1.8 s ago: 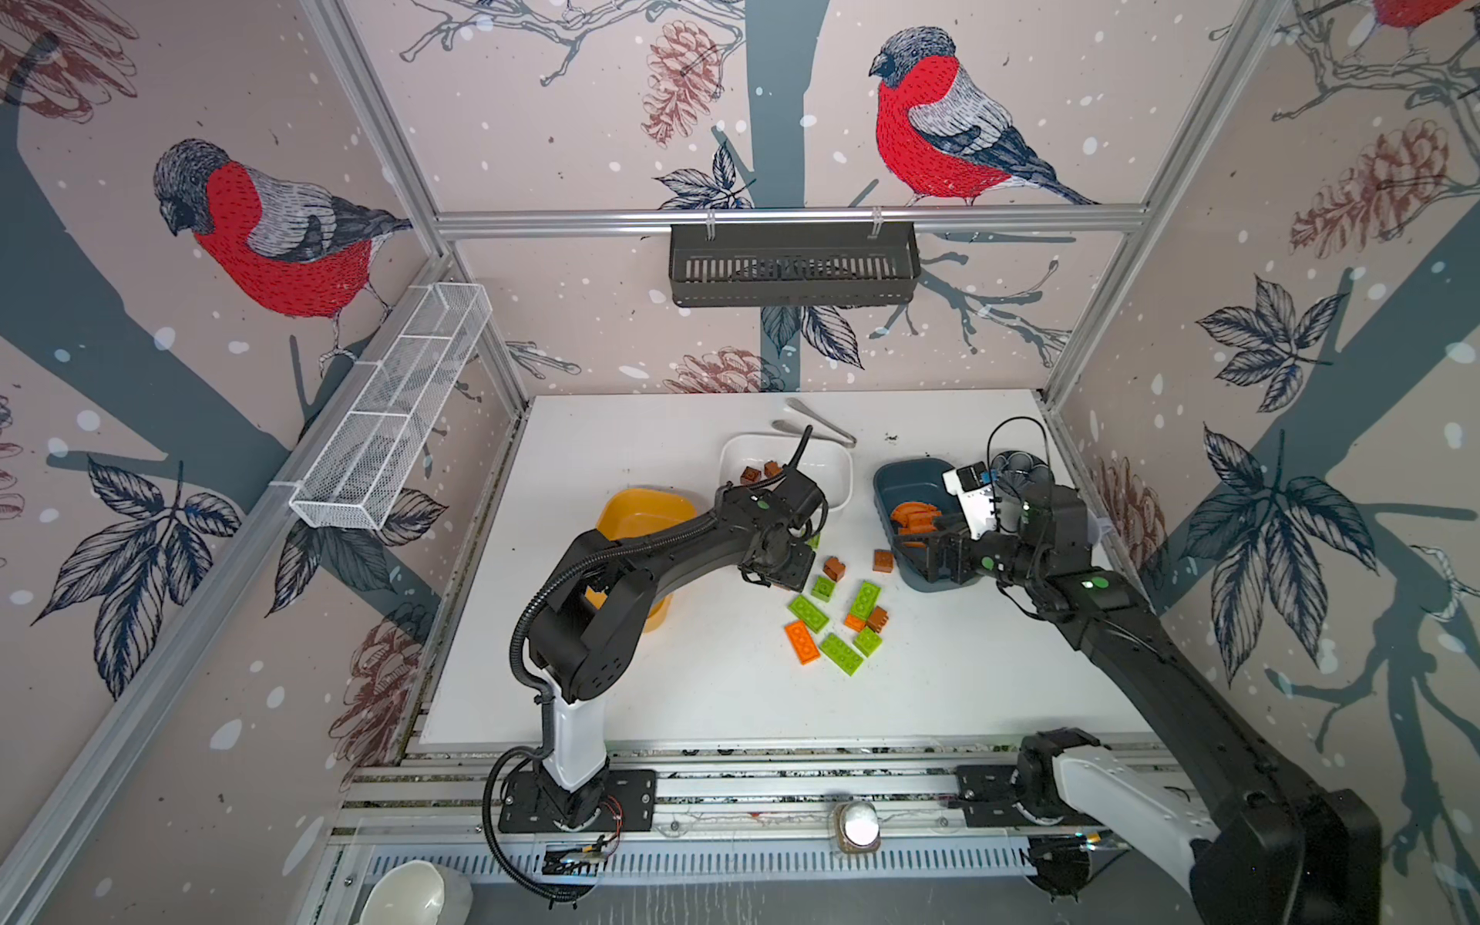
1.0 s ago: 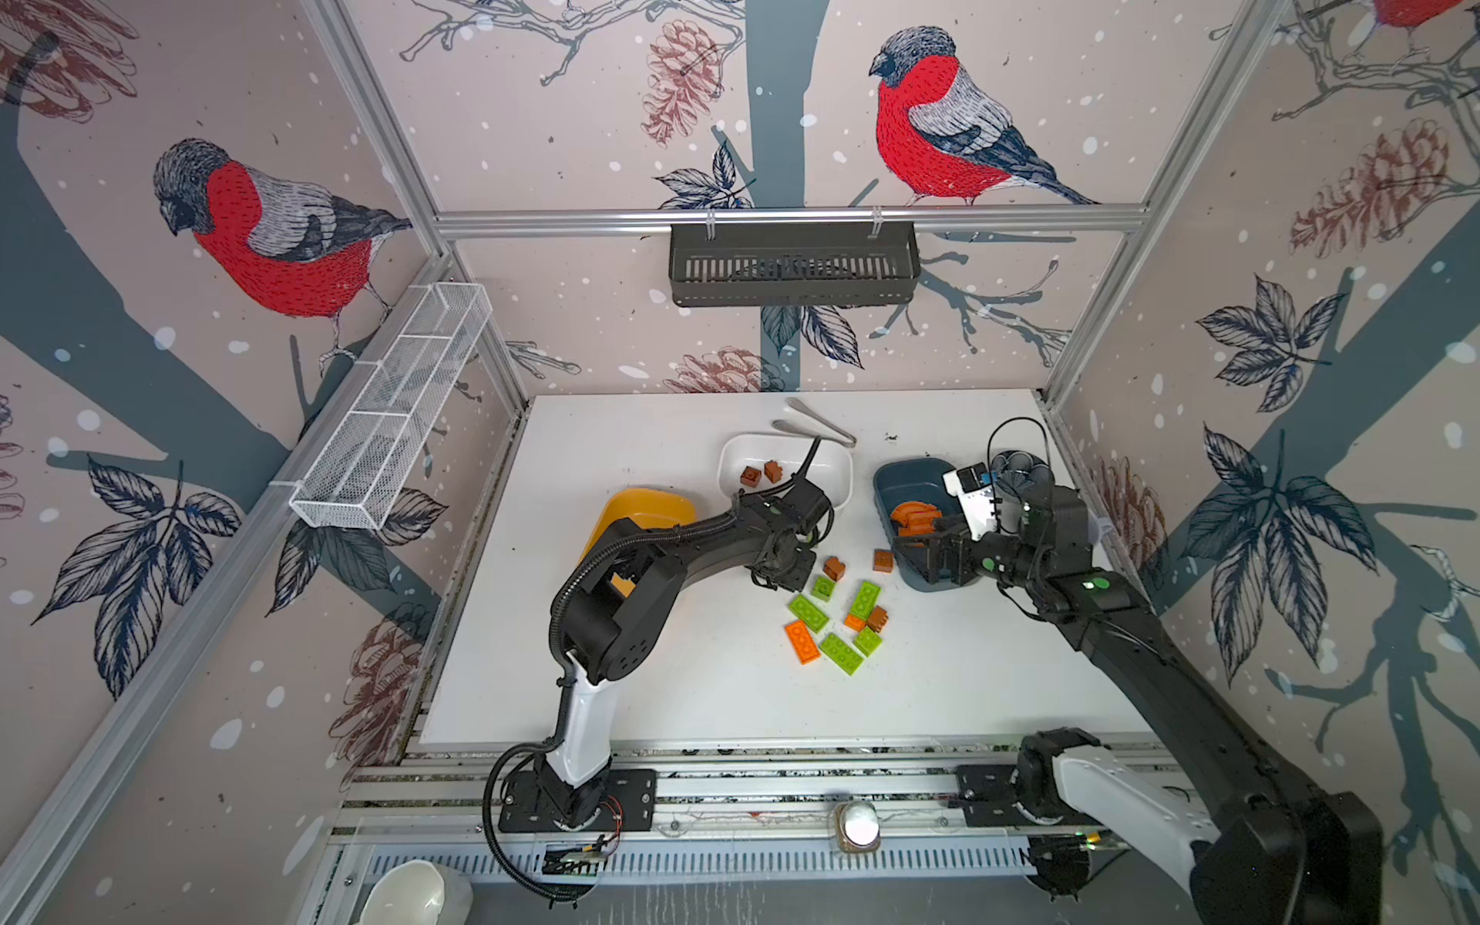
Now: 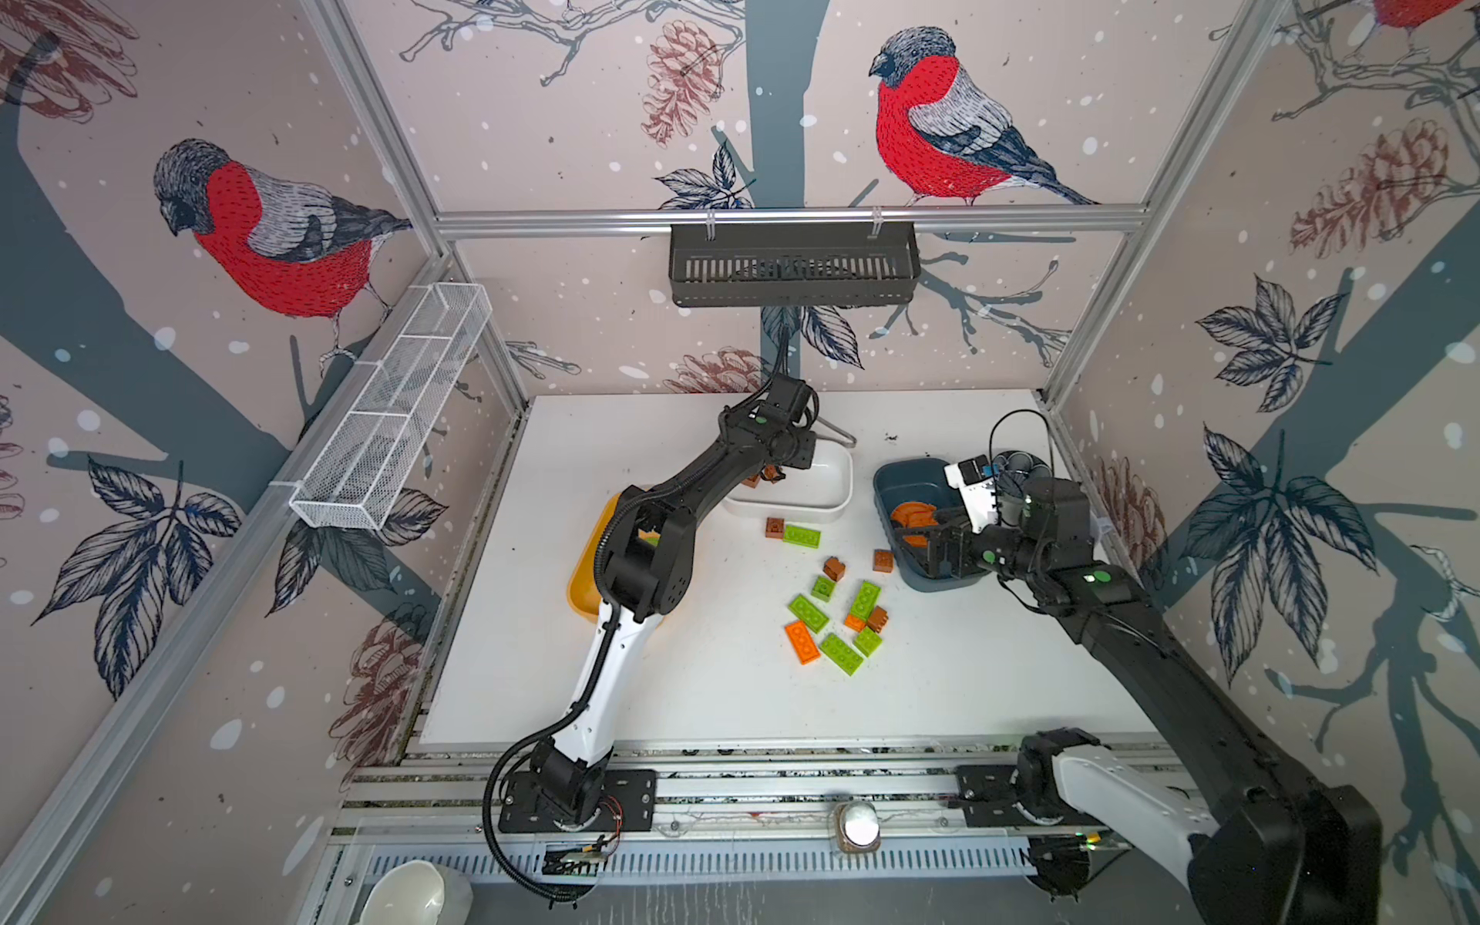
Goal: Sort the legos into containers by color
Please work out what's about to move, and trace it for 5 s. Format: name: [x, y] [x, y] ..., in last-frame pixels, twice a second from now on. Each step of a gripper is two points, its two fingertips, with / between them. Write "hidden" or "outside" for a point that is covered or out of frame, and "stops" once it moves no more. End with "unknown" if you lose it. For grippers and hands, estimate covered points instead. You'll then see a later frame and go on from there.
robot's left gripper: [787, 447]/[807, 450] [774, 467]/[808, 472] [756, 536]/[786, 537] [759, 534]/[783, 533] [761, 530]/[785, 530] [759, 528]/[781, 529] [758, 522]/[780, 522] [757, 523]/[775, 524] [749, 519]/[768, 520] [785, 462]/[803, 463] [779, 459]/[811, 463]

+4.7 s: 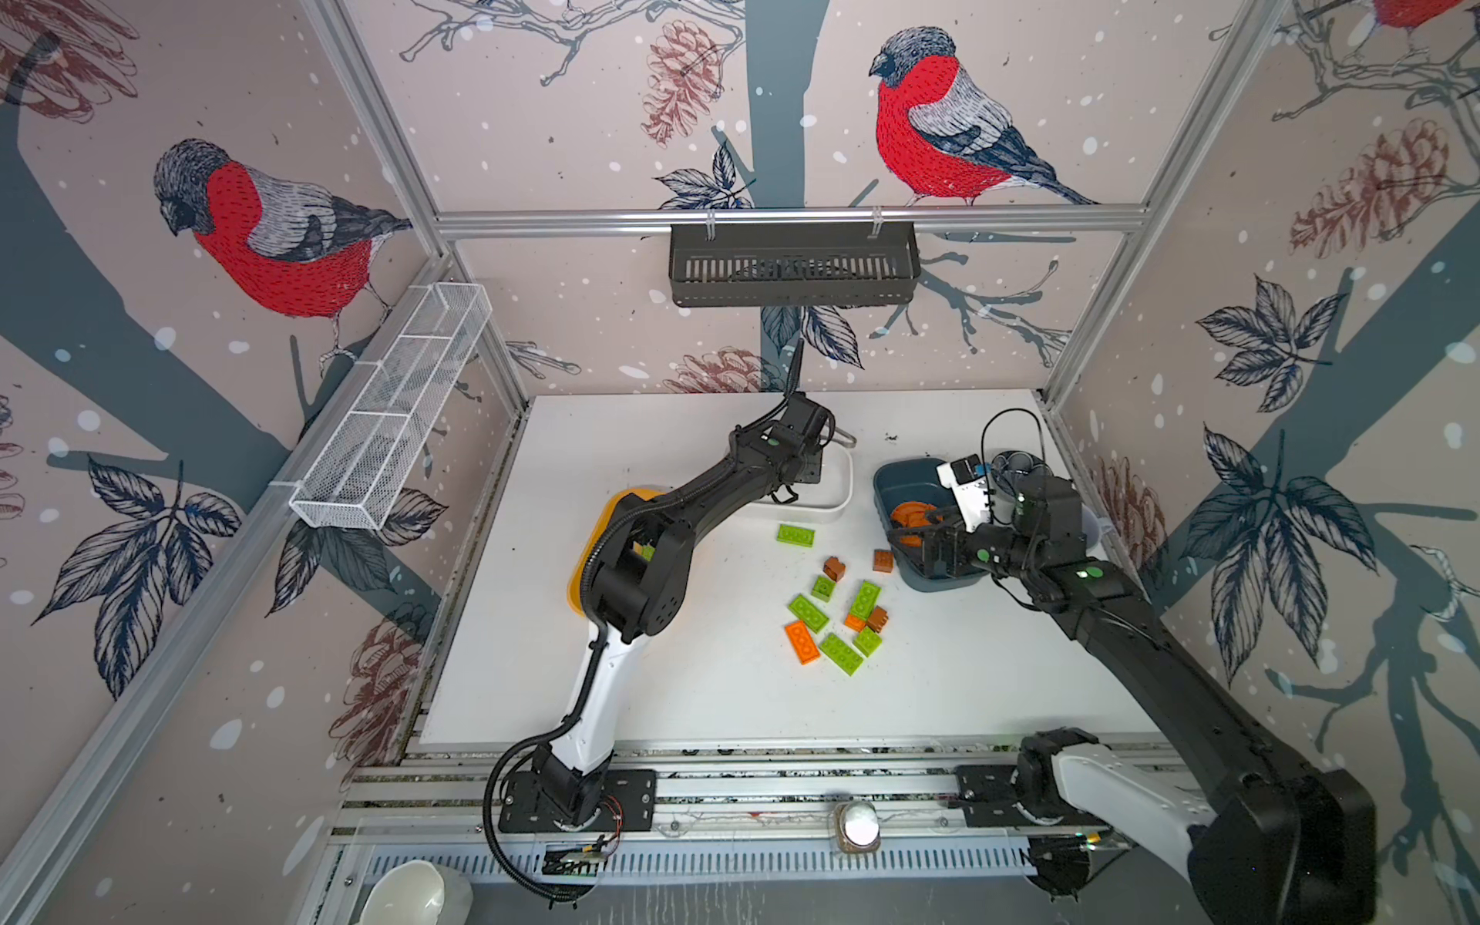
long green lego brick: [795, 534] [795, 534] [795, 534] hidden hidden hidden [782, 550] [784, 550] [782, 550] [749, 534] [707, 533]
robot's left gripper: [789, 459]/[807, 460] [779, 467]/[812, 472] [771, 528]/[806, 524] [775, 557]/[801, 535] [782, 557]/[803, 537] [773, 562]/[788, 548] [761, 561]/[779, 549] [769, 556]/[790, 543] [772, 554]/[787, 546] [741, 535]/[757, 528] [626, 529]/[643, 524]
robot's right gripper: [890, 536]/[925, 516] [892, 535]/[927, 515] [891, 540]/[926, 520] [891, 542]/[926, 521] [893, 542]/[928, 522] [893, 544]/[928, 524] [896, 546]/[931, 526] [896, 545]/[931, 525] [897, 544]/[931, 524] [891, 548]/[923, 527] [868, 557]/[897, 533]

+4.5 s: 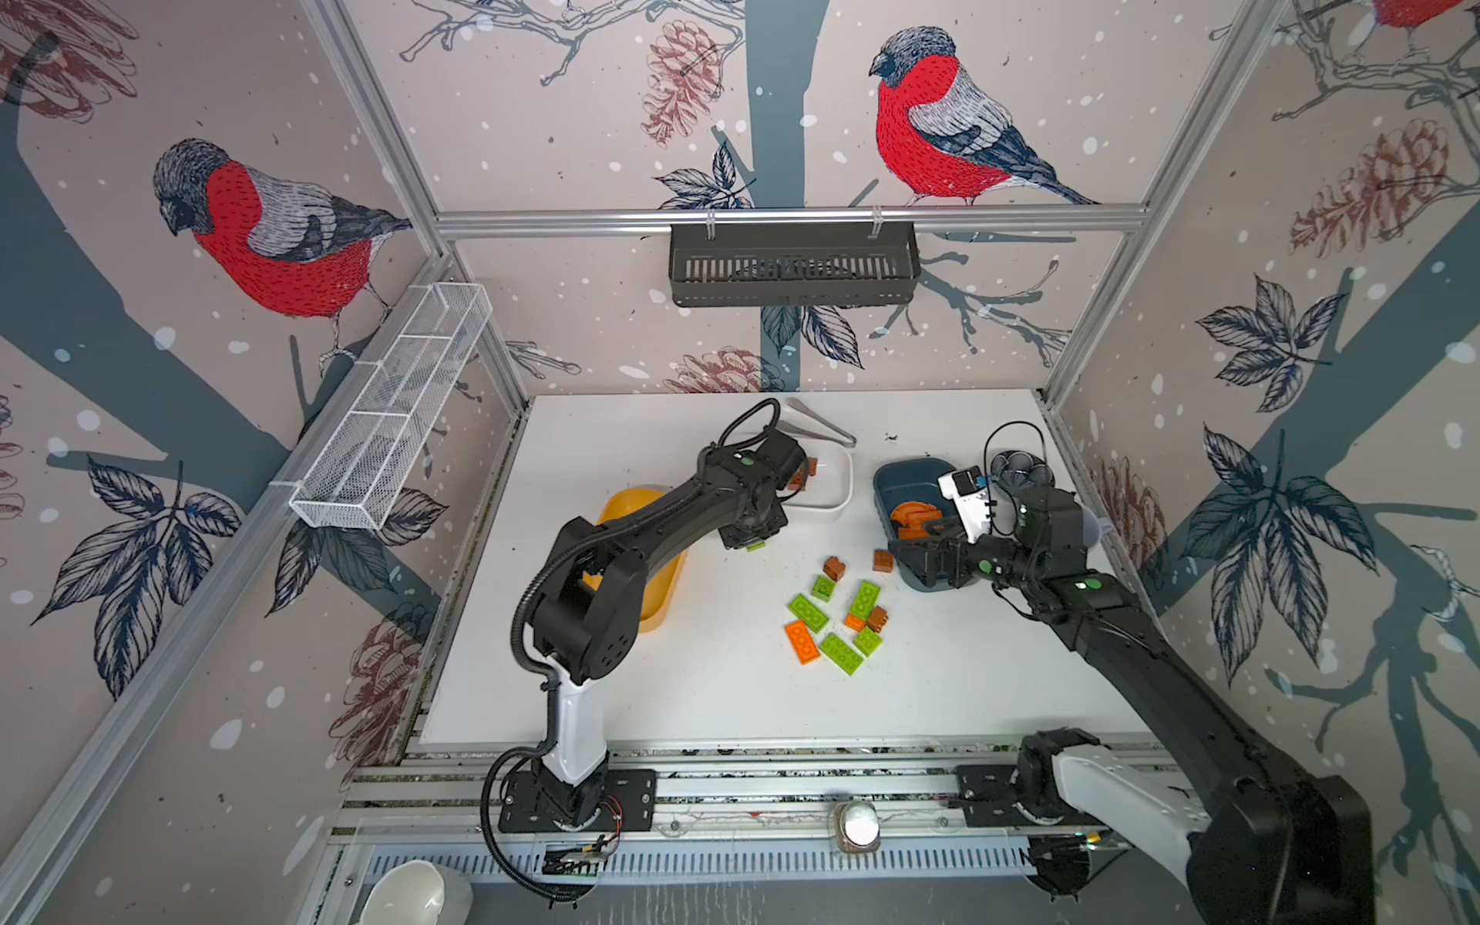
long green lego brick: [749, 534] [707, 533] [666, 532] [641, 532] stops
long orange lego brick: [800, 641] [800, 641] [800, 641] [800, 641] [800, 641] [800, 641] [803, 633] [816, 594] [830, 556] [879, 517] [899, 501]
robot's left gripper: [741, 535]/[757, 528] [626, 529]/[643, 524] [613, 522]/[638, 521] [648, 524]/[688, 519] [759, 591]/[796, 582] [789, 632]/[824, 625] [786, 643]/[815, 637] [782, 643]/[801, 641] [808, 565]/[827, 564] [885, 489]/[902, 489] [891, 476]/[931, 477]
robot's right gripper: [891, 548]/[923, 527] [868, 557]/[897, 533] [868, 553]/[898, 530] [868, 549]/[899, 526] [880, 549]/[913, 526] [890, 560]/[924, 538] [892, 562]/[927, 541] [892, 562]/[927, 541] [898, 554]/[935, 534] [916, 537]/[957, 519] [920, 535]/[962, 519]

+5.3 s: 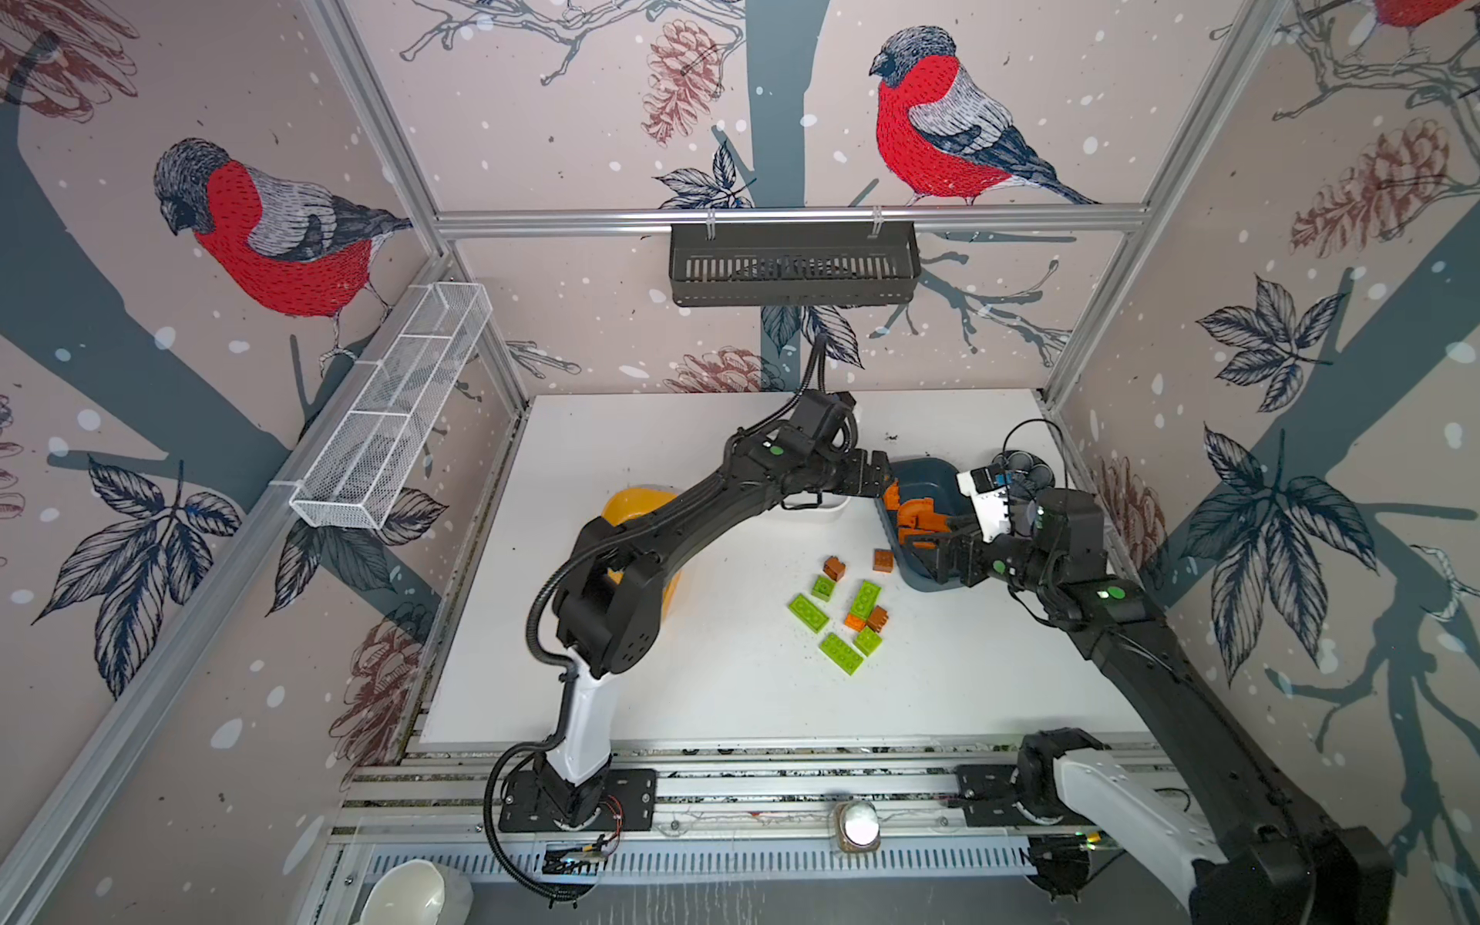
small brown lego brick: [832, 567] [832, 567] [832, 567] hidden hidden hidden hidden [828, 497] [828, 497] hidden hidden
small green lego brick: [821, 587] [821, 587] [821, 587] [821, 587] [821, 587] [821, 587] [821, 587] hidden [821, 587] [817, 577] [769, 553]
robot's left gripper: [843, 474]/[892, 478] [748, 501]/[792, 506] [712, 518]/[750, 521] [710, 519]/[747, 523] [708, 520]/[746, 524] [700, 517]/[738, 520] [671, 503]/[709, 504] [633, 502]/[679, 513] [598, 509]/[645, 519] [590, 507]/[631, 512] [584, 502]/[624, 505]
robot's right gripper: [906, 542]/[945, 523] [862, 549]/[900, 527] [825, 548]/[859, 531] [825, 560]/[847, 549] [829, 560]/[839, 555] [815, 480]/[825, 475] [798, 470]/[828, 457] [811, 572]/[838, 543] [821, 602]/[842, 569] [819, 593]/[833, 571] [774, 552]/[782, 538]

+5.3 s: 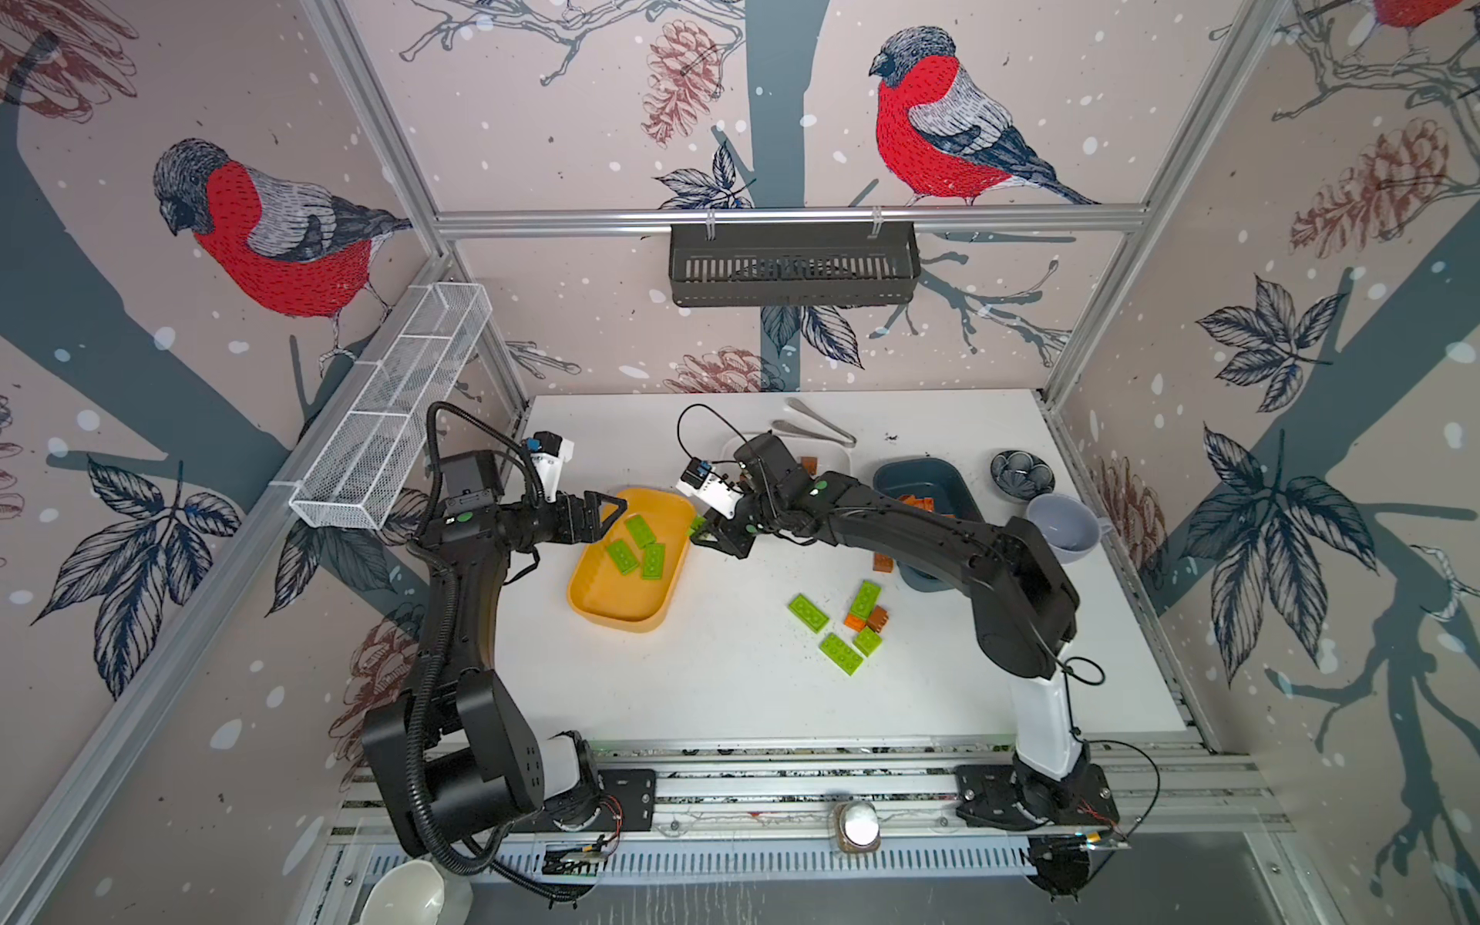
small green lego brick: [701, 530] hidden [664, 525] [664, 525] [664, 525] [664, 525] [664, 525] [664, 525] hidden [664, 525] [664, 525]
long green lego brick: [807, 613] [807, 613] [807, 613] hidden hidden hidden [666, 550] [654, 541] hidden [661, 548] [661, 548]
robot's right gripper: [695, 537]/[702, 524] [653, 535]/[667, 512] [700, 528]/[723, 498] [789, 611]/[820, 581] [795, 620]/[819, 597] [782, 591]/[793, 581] [667, 556]/[677, 545] [641, 534]/[651, 524] [671, 533]/[694, 510] [786, 607]/[814, 581] [817, 655]/[844, 631]

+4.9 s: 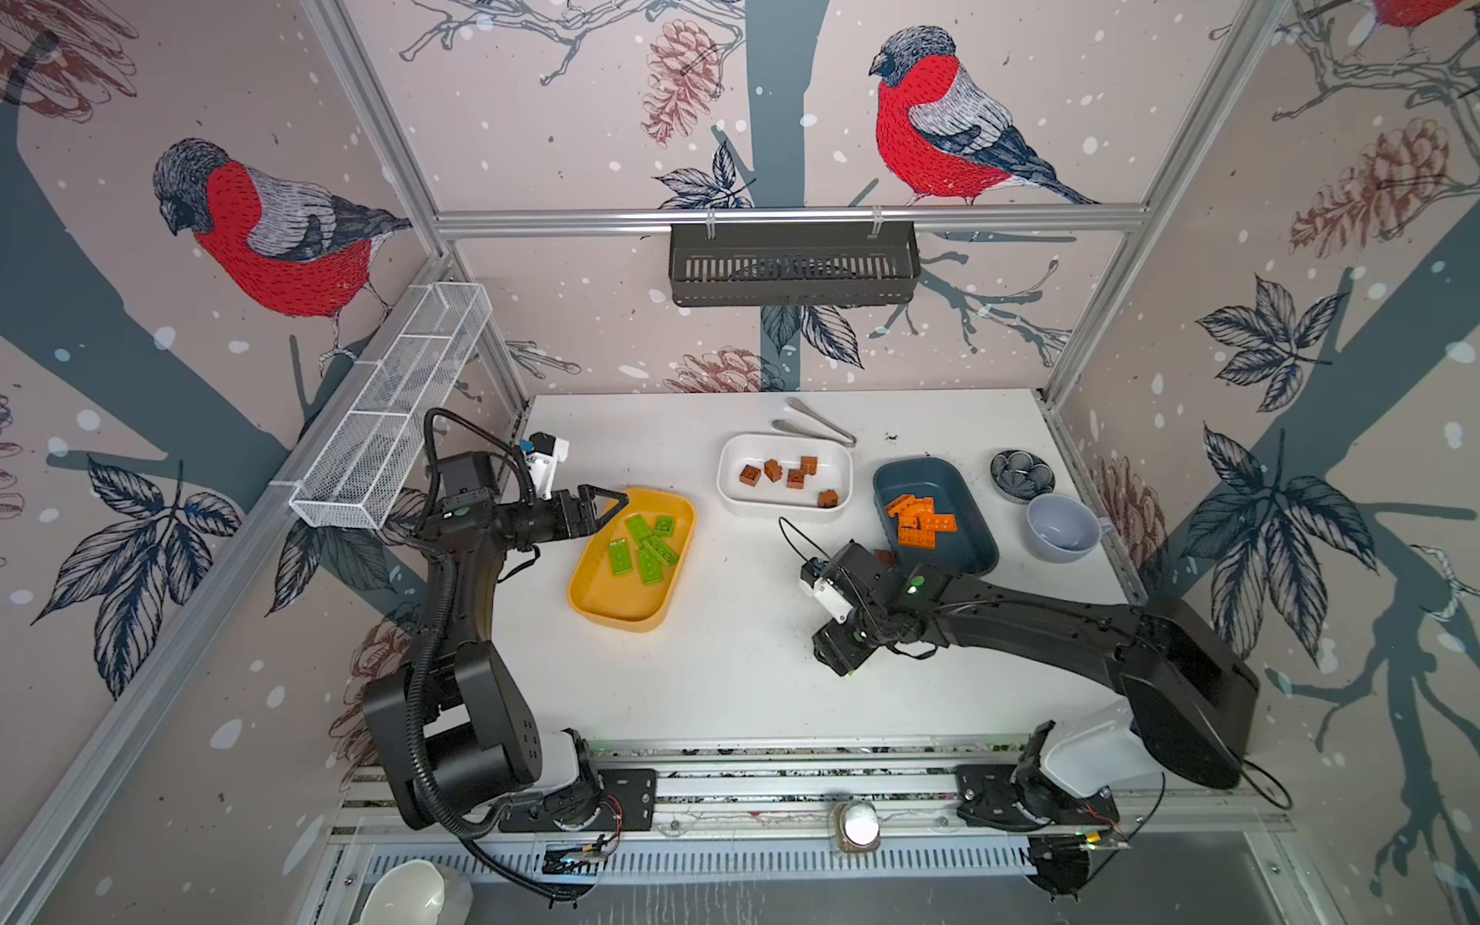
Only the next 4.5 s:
long green lego brick: hidden hidden hidden [716, 591] [635, 572] [625, 585] stops
robot's right gripper: [815, 653]/[843, 629] [819, 661]/[839, 640] [820, 659]/[830, 649] [696, 584]/[706, 575] [629, 568]/[638, 562] [617, 565]/[637, 556] [700, 557]/[726, 541] [821, 575]/[863, 565] [844, 567]/[887, 578] [845, 580]/[878, 590]

